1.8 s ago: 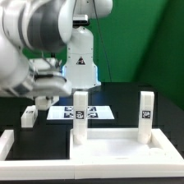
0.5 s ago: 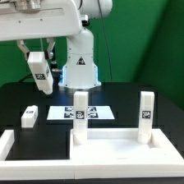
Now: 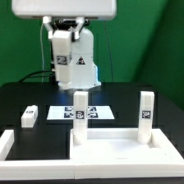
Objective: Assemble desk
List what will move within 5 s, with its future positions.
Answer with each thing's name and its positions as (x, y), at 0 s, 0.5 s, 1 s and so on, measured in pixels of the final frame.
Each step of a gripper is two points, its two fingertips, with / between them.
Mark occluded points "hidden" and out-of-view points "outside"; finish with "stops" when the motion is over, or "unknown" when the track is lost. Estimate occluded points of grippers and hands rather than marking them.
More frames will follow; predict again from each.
white desk leg: (62, 59) (95, 68) (134, 82) (152, 92) (156, 98) (156, 105) (137, 104) (134, 99) (144, 94) (158, 98) (166, 100)
gripper: (57, 41)/(72, 41) (108, 54)/(123, 52) (125, 64)/(140, 63) (144, 73)/(160, 71) (147, 80)/(161, 78) (154, 86)/(168, 84) (121, 84)/(135, 85) (124, 85)/(138, 87) (144, 76)/(158, 78) (155, 80)/(169, 82) (165, 81)/(180, 84)

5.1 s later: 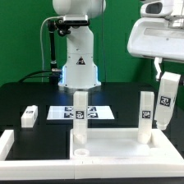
white desk leg: (167, 100) (166, 103) (164, 106) (163, 108) (162, 114) (160, 119) (160, 124) (160, 126) (160, 126) (159, 126) (158, 126)
gripper: (165, 81)/(180, 84) (160, 88)/(175, 89) (163, 90)/(178, 90) (160, 89)/(175, 90) (159, 94)/(174, 95) (156, 100)/(171, 102) (159, 103)/(173, 105) (159, 108)/(173, 110) (158, 107)/(173, 109) (155, 107)/(170, 109) (157, 108)/(172, 109)

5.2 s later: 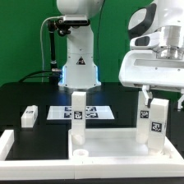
gripper: (155, 108)/(174, 110) (148, 107)/(181, 111) (148, 107)/(181, 111) (136, 95)/(169, 100) (131, 85)/(165, 89) (142, 96)/(175, 98) (141, 97)/(174, 99) (138, 105)/(171, 107) (146, 107)/(164, 109) (148, 107)/(160, 109) (158, 106)/(162, 109)

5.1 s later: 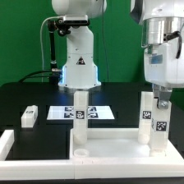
white desk leg: (160, 126) (160, 126) (159, 126) (158, 127) (158, 128) (159, 128) (159, 128) (158, 128) (156, 128) (159, 127) (164, 126)
gripper: (158, 106)/(162, 109) (157, 106)/(162, 109) (162, 107)/(167, 110) (155, 108)/(176, 111) (153, 110)/outside (148, 110)/(182, 112) (144, 110)/(178, 111) (152, 111)/(171, 112) (150, 110)/(161, 112) (162, 109)/(165, 110) (170, 109)/(171, 110)

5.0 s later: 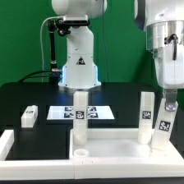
white desk leg: (164, 126) (170, 128) (173, 129) (173, 129) (173, 129) (170, 128) (165, 127) (155, 128) (157, 128) (159, 128) (159, 128)
gripper: (170, 109)/(171, 110) (155, 112)/(175, 116) (150, 108)/(181, 110) (160, 103)/outside (165, 113)/outside (167, 116)/outside (162, 117)/(179, 118) (147, 118)/(161, 121) (148, 118)/(155, 121) (154, 116)/(157, 120) (143, 111)/(169, 118)

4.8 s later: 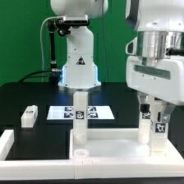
white desk leg: (159, 128) (159, 128) (158, 127) (155, 127) (158, 127) (165, 128) (158, 128) (156, 128) (156, 128) (157, 128) (158, 128)
gripper: (145, 113)/(163, 121) (141, 111)/(171, 117) (140, 113)/(173, 116) (149, 114)/(164, 116) (150, 114)/(161, 117) (168, 115)/(168, 116) (165, 114)/(171, 116) (145, 114)/(171, 116) (143, 114)/(174, 116) (150, 115)/(164, 116) (152, 114)/(158, 116)

